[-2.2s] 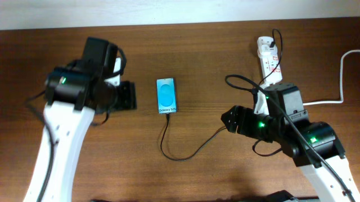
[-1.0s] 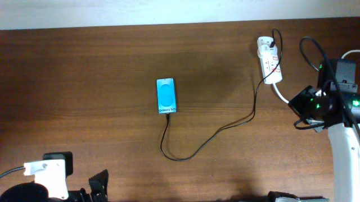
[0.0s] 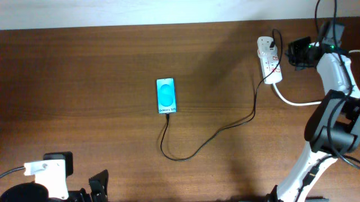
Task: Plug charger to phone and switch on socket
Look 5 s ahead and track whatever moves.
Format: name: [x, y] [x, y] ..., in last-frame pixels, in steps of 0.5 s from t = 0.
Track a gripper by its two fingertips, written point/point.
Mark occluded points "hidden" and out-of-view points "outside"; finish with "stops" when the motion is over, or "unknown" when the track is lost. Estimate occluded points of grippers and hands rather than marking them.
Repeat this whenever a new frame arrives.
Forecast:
robot's right gripper: [285, 51]/[285, 51] [276, 56]/[276, 56] [276, 56]/[276, 56] [275, 56]/[275, 56] [269, 58]/[269, 58] [276, 55]/[276, 56] [275, 56]/[275, 56] [273, 57]/[273, 57] [276, 55]/[276, 55] [275, 56]/[275, 56] [261, 59]/[261, 59]

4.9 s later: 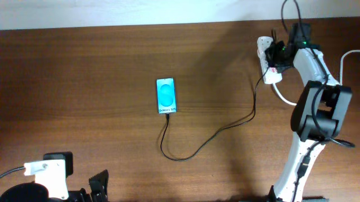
robot's left gripper: [68, 175]/[107, 172] [68, 175]/[107, 172] [68, 175]/[107, 172] [68, 175]/[107, 172] [68, 174]/[107, 172] [68, 175]/[107, 172] [68, 175]/[107, 172] [68, 175]/[107, 172] [66, 170]/[106, 167] [77, 140]/[110, 136] [94, 131]/[123, 129]
robot's right gripper: [267, 59]/[267, 59] [288, 60]/[288, 60] [333, 60]/[334, 61] [307, 116]/[339, 139] [281, 154]/[319, 156] [255, 124]/[284, 118] [259, 119]/[286, 122] stops

